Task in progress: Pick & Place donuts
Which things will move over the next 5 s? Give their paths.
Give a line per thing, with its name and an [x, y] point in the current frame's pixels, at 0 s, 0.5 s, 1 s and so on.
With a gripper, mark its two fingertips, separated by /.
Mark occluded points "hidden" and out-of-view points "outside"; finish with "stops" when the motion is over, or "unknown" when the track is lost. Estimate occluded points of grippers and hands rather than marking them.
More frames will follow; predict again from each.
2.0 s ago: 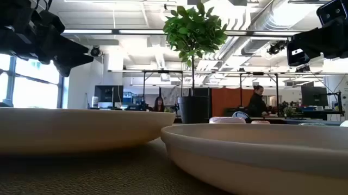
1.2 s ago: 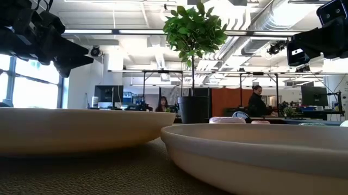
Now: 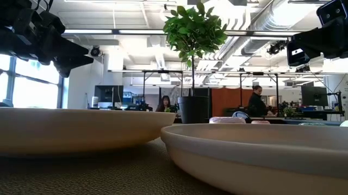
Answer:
smooth cream plate: [73, 131] [73, 131] [73, 131] [73, 131] [73, 131] [73, 131] [73, 131] [68, 93] [66, 100] [66, 118] [66, 129]
robot's left gripper: [92, 62]/[87, 55] [92, 62]/[87, 54] [95, 49]/[91, 41] [90, 60]/[89, 53] [69, 115]/[68, 113] [73, 121]/[73, 121] [96, 66]/[96, 65] [81, 95]/[80, 95] [89, 81]/[76, 75] [104, 59]/[102, 58] [104, 80]/[104, 81]
robot's right gripper: [293, 40]/[292, 40] [293, 40]/[292, 40] [293, 40]/[292, 40] [293, 40]/[292, 40] [293, 40]/[292, 40] [292, 37]/[292, 37] [275, 41]/[274, 41] [275, 41]/[275, 41] [275, 41]/[272, 43] [258, 54]/[254, 59] [227, 116]/[226, 113]

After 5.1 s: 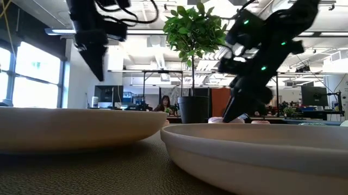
lavender donut with chocolate drizzle: [226, 123] [212, 112] [154, 58] [123, 90] [113, 99] [109, 102] stops
white donut with blue and yellow marbling: [347, 126] [347, 126] [347, 126] [347, 126] [347, 126] [347, 126] [347, 126] [346, 125] [240, 43] [117, 34] [87, 53]
robot's left gripper: [100, 78]/[101, 78] [86, 59]/[89, 57] [98, 68]/[99, 63] [99, 68]/[100, 63] [100, 67]/[101, 62] [101, 66]/[102, 60] [101, 66]/[102, 60] [101, 65]/[102, 60] [103, 63]/[104, 58] stops
robot's right gripper: [223, 123]/[223, 120] [216, 117]/[216, 116] [154, 42]/[154, 43] [115, 76]/[115, 77] [113, 72]/[118, 78] [268, 65]/[263, 67] outside outside [234, 42]/[234, 42] [114, 24]/[114, 24] [30, 79]/[31, 79]

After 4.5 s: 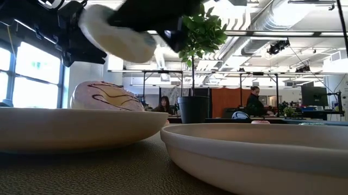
white donut with blue and yellow marbling: [117, 34] [87, 53] [58, 72] [28, 91] [20, 98] [11, 105] [4, 110] stops
small green sprinkled donut: [312, 128] [312, 128] [312, 128] [312, 128] [312, 128] [312, 128] [312, 128] [312, 128] [311, 128] [296, 117] [276, 106]
robot's left gripper: [105, 61]/[106, 55] [104, 62]/[105, 57] [104, 62]/[105, 57] [102, 63]/[104, 57] [92, 73]/[93, 67] [81, 77]/[81, 70] [65, 81]/[62, 73] [71, 86]/[69, 81] [75, 87]/[73, 82] stops
robot's right gripper: [114, 24]/[114, 24] [30, 79]/[31, 79] [22, 97]/[43, 103] [47, 24]/[65, 39] [75, 54]/[87, 62] outside/[115, 6] [228, 43]/[227, 44] [286, 98]/[284, 99] [316, 125]/[314, 122] [310, 130]/[310, 130] [240, 56]/[239, 56]

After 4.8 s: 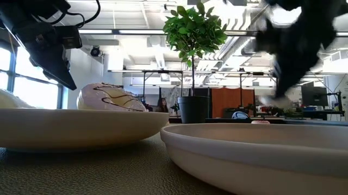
small green sprinkled donut: [276, 102] [276, 113] [276, 124] [276, 135] stops
small pink drizzled donut: [260, 124] [260, 124] [260, 124] [260, 124] [260, 124] [260, 124] [260, 124] [232, 100] [240, 51] [237, 113] [237, 124]
robot's left gripper: [75, 87]/[73, 83] [76, 86]/[75, 82] [77, 86]/[75, 82] [79, 84]/[78, 80] [71, 85]/[69, 79] [84, 84]/[84, 81] [83, 84]/[82, 81] [82, 84]/[81, 81] [83, 83]/[82, 80] stops
robot's right gripper: [275, 101]/[275, 101] [259, 90]/[259, 90] [286, 122]/[276, 124] [255, 76]/[248, 79] [258, 108]/[258, 104] [261, 122]/[262, 119] [258, 124]/[259, 124] [232, 96]/[232, 96] [252, 41]/[252, 42] [238, 100]/[237, 101] [247, 90]/[231, 94]

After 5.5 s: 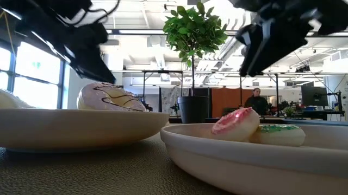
small pink sprinkled donut: [160, 123] [160, 123] [160, 123] hidden hidden hidden [224, 89] [226, 122] [228, 135] [228, 139] [228, 139]
robot's left gripper: [115, 83]/[116, 80] [152, 95]/[154, 94] [164, 119]/[168, 121] [157, 123]/[158, 124] [173, 108]/[173, 108] [212, 56]/[213, 56] [218, 90]/[218, 90] [223, 104]/[225, 103] [196, 72]/[198, 53] [106, 22]/[106, 17] [34, 68]/[34, 68]
robot's right gripper: [249, 75]/[241, 75] [251, 84]/[249, 82] [256, 86]/[255, 83] [276, 87]/[275, 84] [277, 86]/[276, 82] [268, 81]/[268, 77] [252, 76]/[254, 73] [249, 74]/[252, 72] [247, 73]/[249, 71] [246, 73]/[249, 71] [242, 71]/[244, 70]

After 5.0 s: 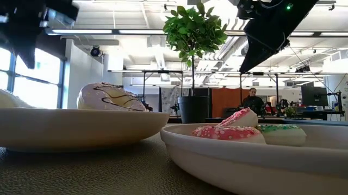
small yellow sprinkled donut: hidden hidden hidden hidden hidden hidden hidden [266, 71] [298, 122] [294, 139] [294, 139]
robot's left gripper: [34, 68]/[34, 68] [14, 122]/[13, 124] [25, 107]/[24, 108] [19, 123]/[18, 124] [20, 124]/[20, 124] [52, 77]/[52, 77] outside [256, 46]/[256, 46] [248, 101]/[256, 96] [188, 42]/[191, 35] [115, 8]/[115, 8]
robot's right gripper: [242, 71]/[244, 70] [240, 71]/[243, 69] [239, 70]/[242, 69] [239, 70]/[242, 69] [239, 70]/[242, 69] [239, 70]/[242, 69] [239, 70]/[242, 69] [238, 70]/[241, 68] [238, 70]/[241, 68] [238, 70]/[241, 68] [221, 59]/[224, 60]

